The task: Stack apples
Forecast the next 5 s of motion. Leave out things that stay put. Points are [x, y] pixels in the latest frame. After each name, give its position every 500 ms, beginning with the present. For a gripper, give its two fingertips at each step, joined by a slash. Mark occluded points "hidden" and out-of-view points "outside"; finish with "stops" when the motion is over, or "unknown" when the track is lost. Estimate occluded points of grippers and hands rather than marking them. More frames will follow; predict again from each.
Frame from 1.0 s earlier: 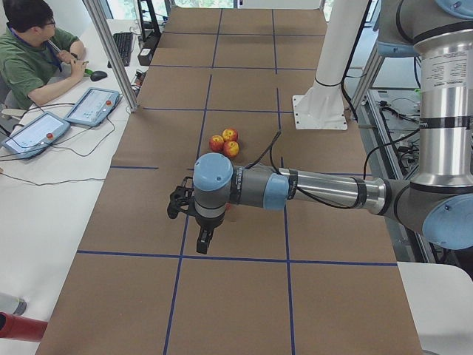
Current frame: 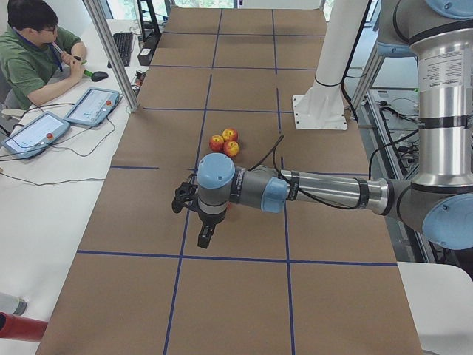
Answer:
red-yellow apple: [222, 201] [222, 201] [222, 201] [222, 201] [222, 201] [222, 201] [221, 193] [220, 167] [218, 140] [220, 135] [222, 134]
robot gripper: [202, 248]/[205, 240] [208, 229]/[210, 221] [214, 212]/[215, 203] [215, 212]/[217, 202] [217, 211]/[218, 200] [219, 211]/[220, 199] [221, 202]/[221, 191] [222, 174]/[218, 166] [223, 146]/[215, 140] [225, 141]/[216, 135] [227, 139]/[217, 134]

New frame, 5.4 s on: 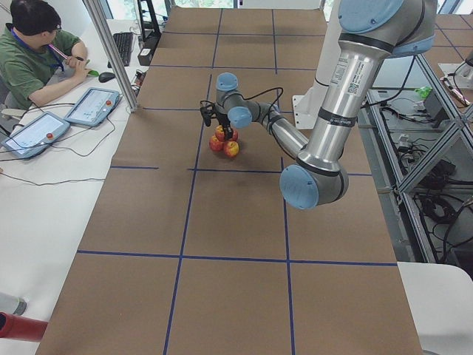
robot gripper: [229, 138]/[219, 133] [229, 139]/[219, 134] [230, 140]/[220, 135] [230, 142]/[219, 134] [221, 170]/[214, 162] [211, 198]/[209, 190] [201, 225]/[204, 218] [212, 248]/[215, 240] [219, 262]/[221, 253] stops

